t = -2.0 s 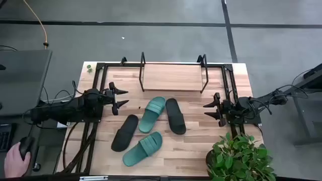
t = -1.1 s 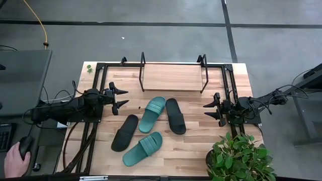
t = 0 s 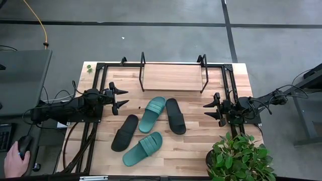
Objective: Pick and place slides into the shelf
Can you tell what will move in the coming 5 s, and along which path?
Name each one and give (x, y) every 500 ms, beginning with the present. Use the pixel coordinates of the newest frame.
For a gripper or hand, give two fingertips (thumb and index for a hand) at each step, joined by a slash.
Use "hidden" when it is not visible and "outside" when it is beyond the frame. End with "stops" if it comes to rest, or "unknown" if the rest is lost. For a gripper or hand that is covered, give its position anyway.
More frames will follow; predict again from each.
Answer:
human hand: (6, 156)/(13, 144) (0, 167)/(5, 161) outside outside outside outside outside outside outside outside outside
robot's left gripper: (128, 93)/(130, 100) (128, 93)/(130, 100) (128, 93)/(130, 100) (128, 93)/(130, 100) (128, 93)/(130, 100) (128, 92)/(129, 99) (128, 91)/(129, 98) (126, 86)/(128, 93) (126, 86)/(128, 92) (125, 85)/(126, 92) (123, 83)/(123, 89)
robot's right gripper: (204, 113)/(203, 107) (204, 113)/(203, 107) (204, 113)/(203, 107) (204, 113)/(203, 107) (204, 113)/(203, 107) (204, 113)/(203, 107) (204, 113)/(203, 107) (204, 108)/(204, 102) (204, 102)/(205, 96) (207, 99)/(208, 93) (212, 95)/(213, 89)

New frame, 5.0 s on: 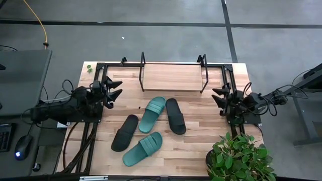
robot's left gripper: (123, 83)/(123, 89) (128, 81)/(129, 88) (134, 82)/(135, 88) (134, 81)/(136, 87) (134, 81)/(136, 87) (136, 90)/(135, 97) (137, 98)/(136, 107) (140, 99)/(140, 107) (146, 104)/(145, 112) (149, 107)/(147, 114) (150, 108)/(149, 115)
robot's right gripper: (212, 95)/(213, 89) (216, 91)/(217, 85) (211, 88)/(212, 82) (191, 89)/(193, 82) (177, 96)/(179, 89) (174, 100)/(176, 94) (173, 101)/(175, 95) (173, 101)/(175, 95) (173, 101)/(175, 95) (173, 100)/(175, 93) (173, 98)/(176, 92)

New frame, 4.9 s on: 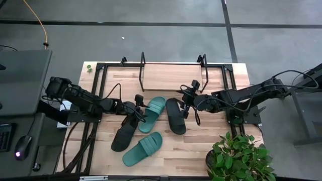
teal slide sandal: (152, 114) (152, 114) (152, 114) (152, 113) (152, 113) (151, 112) (150, 113) (150, 111) (151, 108) (152, 105) (155, 101)
robot's left gripper: (149, 108)/(148, 115) (152, 107)/(150, 115) (157, 107)/(156, 114) (155, 103)/(154, 109) (152, 100)/(151, 107) (150, 99)/(149, 106) (150, 99)/(149, 106) (150, 102)/(149, 104) (149, 101)/(149, 102) (151, 97)/(151, 97) (152, 92)/(152, 93)

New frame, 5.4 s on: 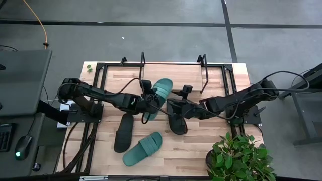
teal slide sandal: (158, 99) (161, 97) (164, 97) (166, 96) (166, 95) (166, 95) (166, 97) (169, 99) (169, 101) (178, 94) (180, 88)
robot's left gripper: (157, 89)/(157, 90) (159, 86)/(160, 88) (164, 87)/(164, 88) (165, 87)/(165, 89) (165, 87)/(165, 88) (164, 86)/(164, 88) (162, 83)/(163, 89) (158, 83)/(159, 92) (149, 91)/(150, 98) (144, 93)/(145, 100) (147, 97)/(147, 105)
robot's right gripper: (168, 100)/(171, 92) (166, 100)/(169, 91) (166, 97)/(170, 89) (169, 93)/(173, 86) (170, 91)/(171, 89) (169, 91)/(170, 91) (170, 91)/(170, 91) (174, 90)/(174, 90) (170, 91)/(170, 91) (182, 83)/(182, 83) (183, 79)/(183, 79)

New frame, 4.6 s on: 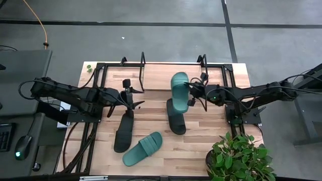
teal slide sandal: (180, 92) (180, 87) (179, 84) (178, 80) (178, 79) stops
robot's right gripper: (183, 83)/(183, 83) (182, 79)/(182, 79) (185, 74)/(186, 74) (182, 72)/(182, 72) (181, 72)/(181, 72) (182, 68)/(182, 68) (182, 69)/(182, 69) (179, 70)/(179, 70) (180, 71)/(181, 71) (182, 72)/(183, 69) (181, 74)/(183, 70)

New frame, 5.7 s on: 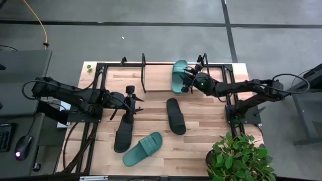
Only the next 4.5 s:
robot's left gripper: (144, 102)/(144, 109) (141, 113)/(139, 119) (138, 125)/(135, 131) (140, 130)/(137, 135) (138, 141)/(135, 147) (142, 145)/(139, 151) (144, 143)/(141, 149) (145, 142)/(142, 147) (146, 137)/(144, 142) (146, 138)/(145, 140)
robot's right gripper: (179, 75)/(182, 69) (178, 76)/(182, 70) (175, 76)/(179, 70) (170, 84)/(173, 78) (169, 90)/(172, 84) stops

